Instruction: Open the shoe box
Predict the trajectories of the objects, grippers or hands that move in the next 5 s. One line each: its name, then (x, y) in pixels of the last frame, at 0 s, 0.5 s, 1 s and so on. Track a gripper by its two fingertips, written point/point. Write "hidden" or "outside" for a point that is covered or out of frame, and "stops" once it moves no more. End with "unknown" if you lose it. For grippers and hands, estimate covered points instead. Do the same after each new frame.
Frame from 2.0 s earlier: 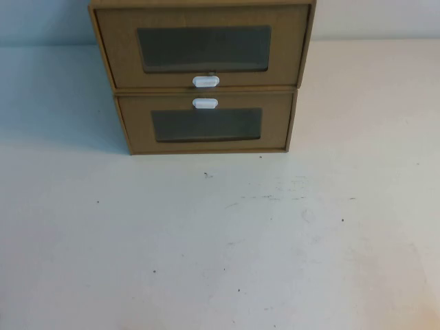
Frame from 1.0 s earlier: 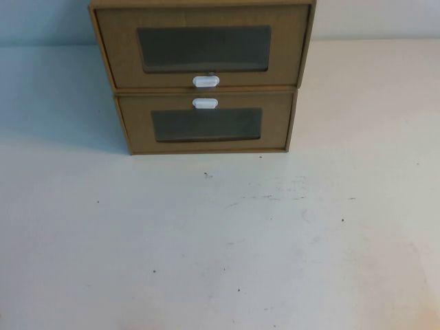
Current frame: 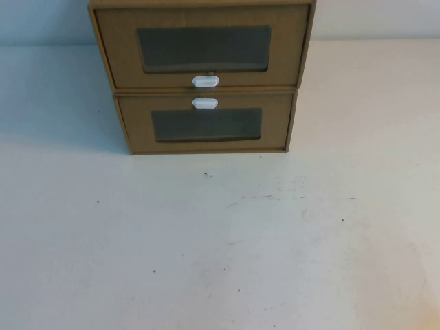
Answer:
left gripper: outside (14, 221)/(22, 235) (66, 53)/(67, 69) outside outside outside outside outside outside outside outside
right gripper: outside outside outside outside outside outside outside outside outside (383, 182)/(382, 197) (254, 180)/(247, 194)

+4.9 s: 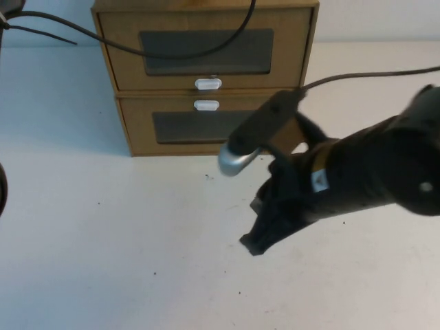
right gripper: (260, 192)/(253, 205) (230, 131)/(225, 153) (216, 109)/(213, 129) (213, 93)/(209, 114) (211, 91)/(207, 112) (210, 84)/(207, 104) (209, 87)/(207, 105) (208, 84)/(206, 101) (207, 80)/(206, 98) stops

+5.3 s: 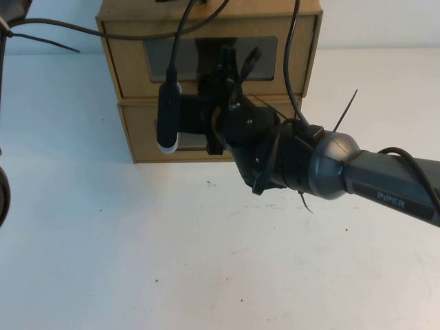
cardboard drawer with window and white handle: (210, 53) (211, 53) (219, 55) (227, 60) (231, 66) (236, 77) (241, 94) (245, 112) (249, 126) stops
two-tier brown cardboard shoe box: (209, 79) (210, 79) (217, 80) (224, 81) (226, 81) (225, 79) stops
right gripper: (208, 80)/(206, 97) (209, 84)/(207, 95) (218, 86)/(217, 94) (225, 91)/(224, 97) (230, 99)/(229, 105) (237, 117)/(236, 124) (245, 155)/(244, 162) (252, 200)/(251, 207) (258, 237)/(256, 244) outside outside

